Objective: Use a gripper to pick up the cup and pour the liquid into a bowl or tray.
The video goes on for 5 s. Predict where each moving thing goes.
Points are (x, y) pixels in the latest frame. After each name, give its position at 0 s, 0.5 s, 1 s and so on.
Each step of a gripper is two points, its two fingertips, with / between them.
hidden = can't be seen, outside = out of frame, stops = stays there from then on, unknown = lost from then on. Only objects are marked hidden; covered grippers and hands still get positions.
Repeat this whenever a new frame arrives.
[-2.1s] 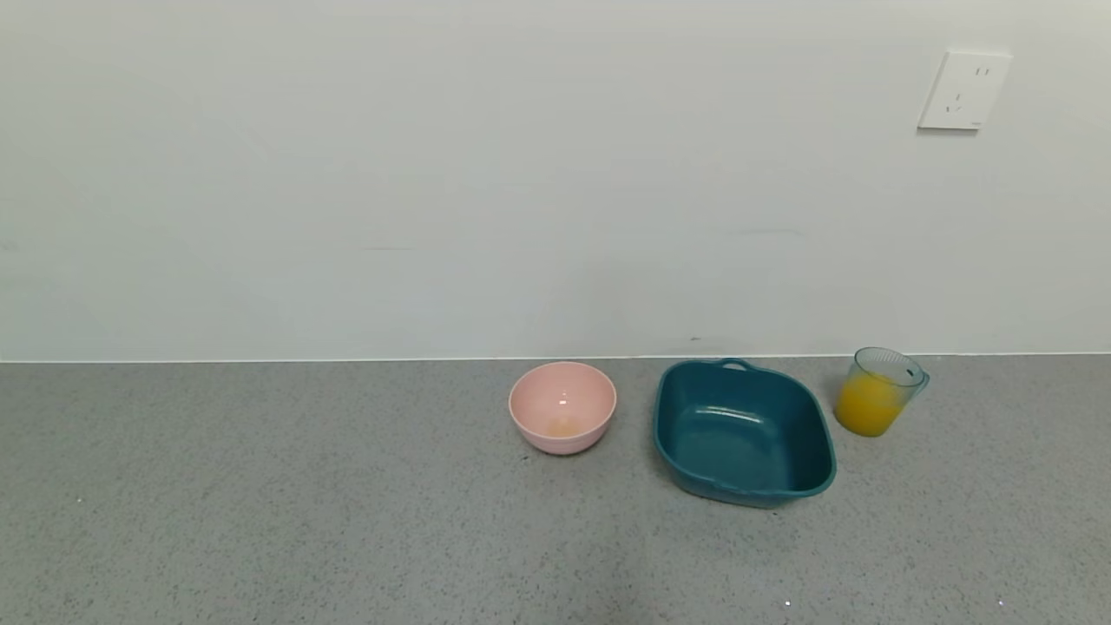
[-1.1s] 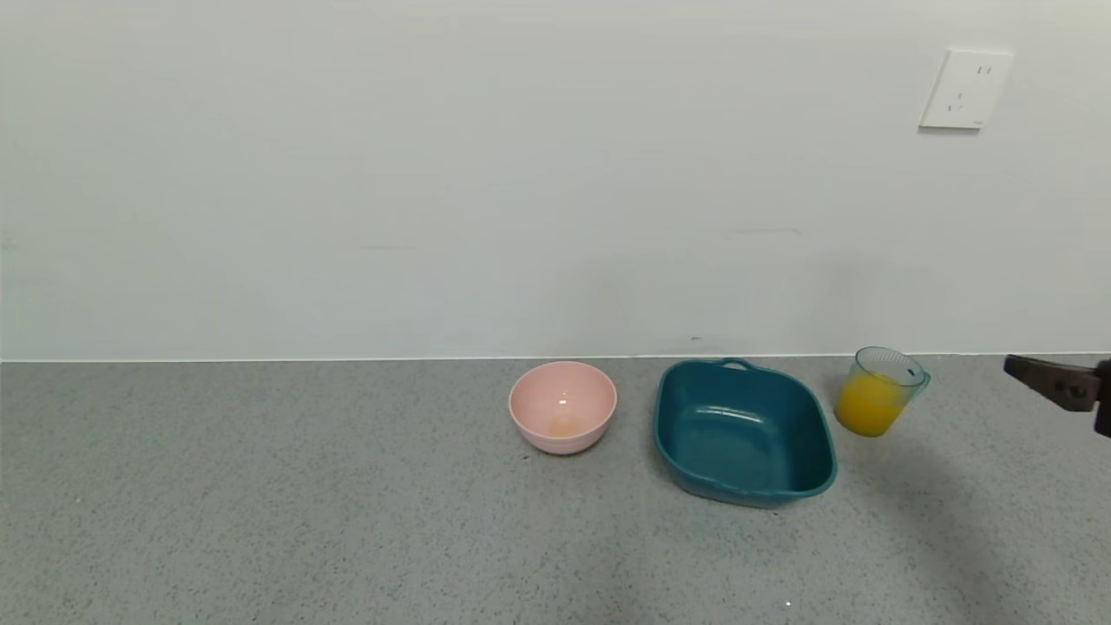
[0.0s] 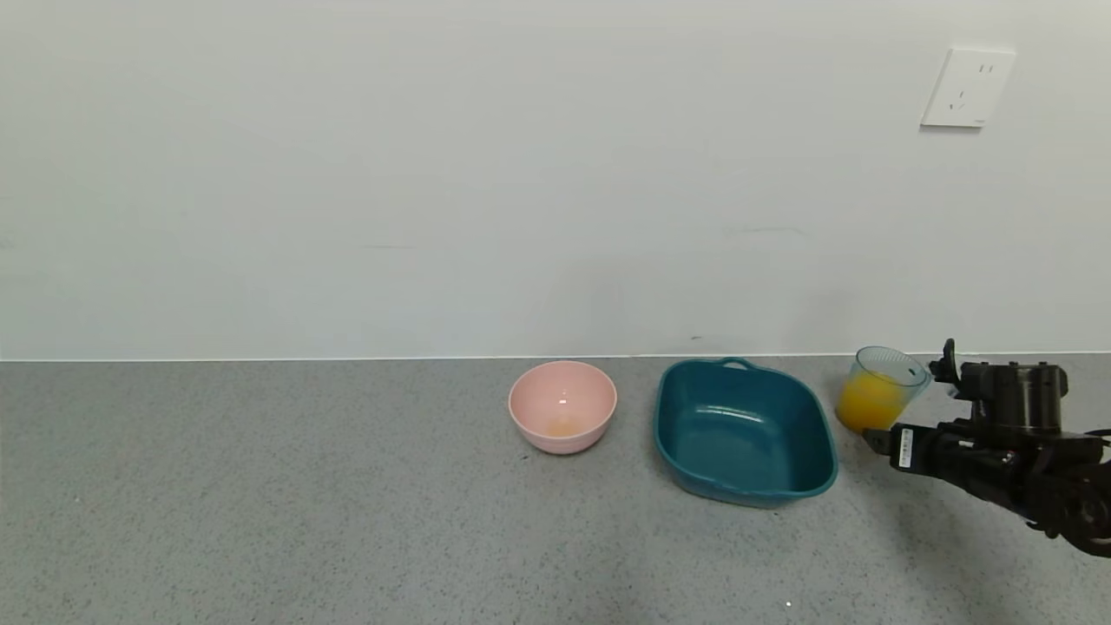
clear blue cup: (878, 392) (878, 392) (878, 392) (878, 391) (878, 390) (878, 388) (877, 386) (877, 385) (877, 382) (891, 368) (913, 349)
robot's right gripper: (873, 434)/(954, 447) (856, 426)/(930, 441) (844, 414)/(914, 430) (838, 403)/(907, 418) (830, 394)/(897, 408) (831, 387)/(898, 402) (830, 388)/(896, 403) (839, 390)/(891, 402) (839, 387)/(891, 398) (844, 378)/(896, 387) (870, 367)/(925, 369)

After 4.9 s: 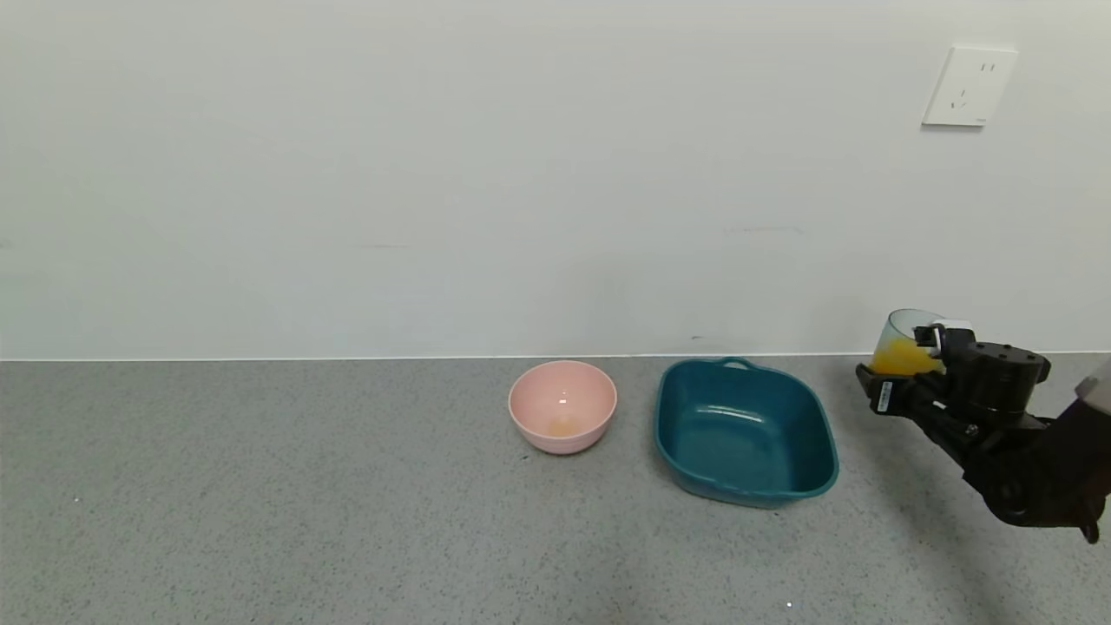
clear blue cup: (910, 352) (922, 334) (919, 325) (900, 326) (874, 333) (854, 338) (838, 345) (830, 347) (824, 349) (817, 354) (816, 354)
robot's right gripper: (867, 369)/(921, 372) (883, 354)/(942, 348) (882, 348)/(941, 335) (856, 356)/(913, 338) (839, 364)/(893, 340) (825, 370)/(877, 342) (813, 378)/(861, 346) (810, 380)/(856, 344) (811, 383)/(852, 342) stops

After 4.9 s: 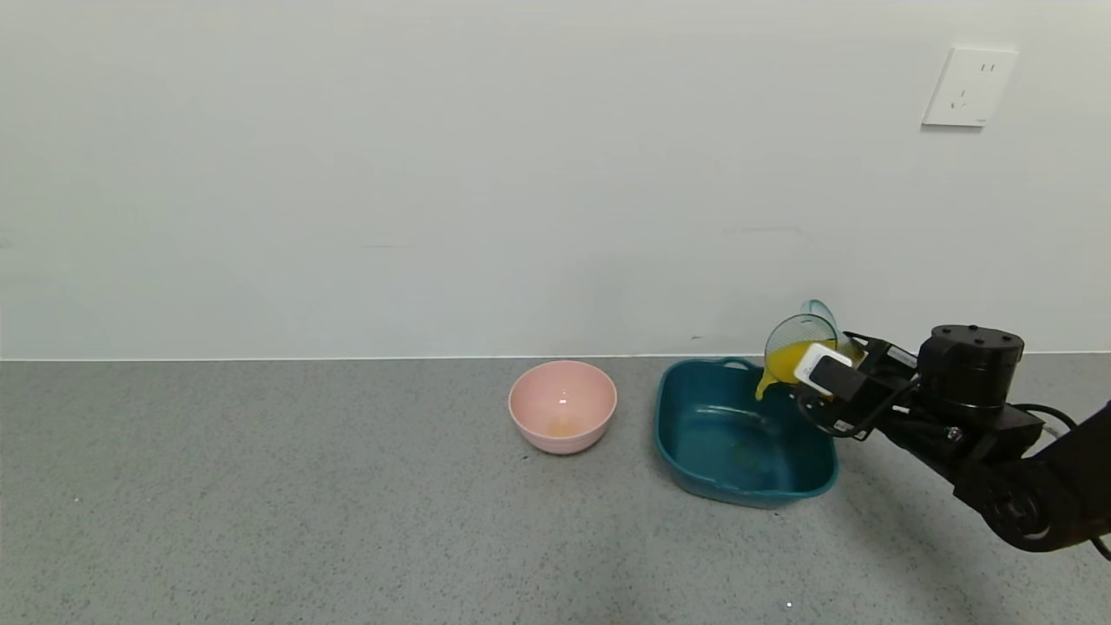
clear blue cup: (816, 354) (816, 354) (816, 357) (816, 361) (817, 364) (819, 367) (818, 370) (818, 373) (814, 376) stops
robot's right gripper: (813, 386)/(845, 339) (818, 386)/(847, 337) (822, 387)/(848, 337) (824, 390)/(846, 340) (832, 389)/(850, 338) (839, 386)/(851, 333) stops

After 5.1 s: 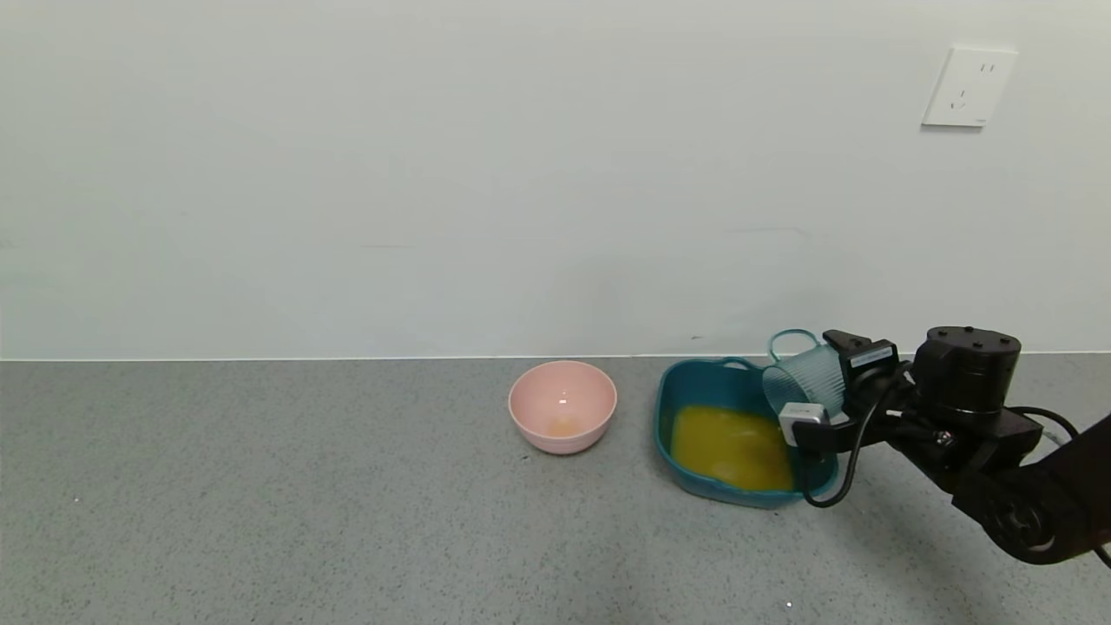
clear blue cup: (807, 380) (806, 379) (811, 377) (832, 373) (867, 366) (899, 363) (896, 375) (894, 386) (893, 397) (894, 407) (896, 421)
robot's right gripper: (843, 387)/(832, 337) (841, 386)/(831, 337) (835, 392)/(837, 341) (846, 397)/(870, 346) (854, 401)/(904, 363) (865, 387)/(930, 376) (877, 387)/(938, 394) (855, 398)/(911, 404) (847, 409)/(901, 414) (849, 416)/(904, 422) (852, 433)/(907, 439)

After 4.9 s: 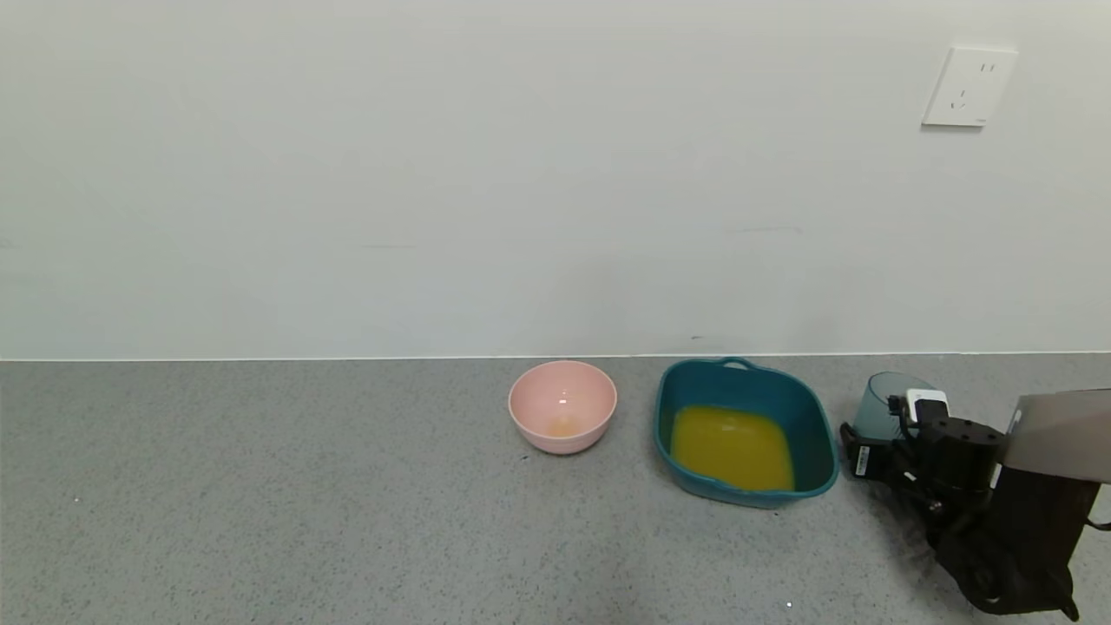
robot's right gripper: (850, 429)/(905, 435) (856, 442)/(914, 448) (853, 438)/(920, 445) (854, 436)/(926, 443) (865, 444)/(942, 449) (885, 442)/(969, 448) (905, 447)/(996, 452) (924, 456)/(1020, 457) (988, 457)/(1088, 454) outside outside

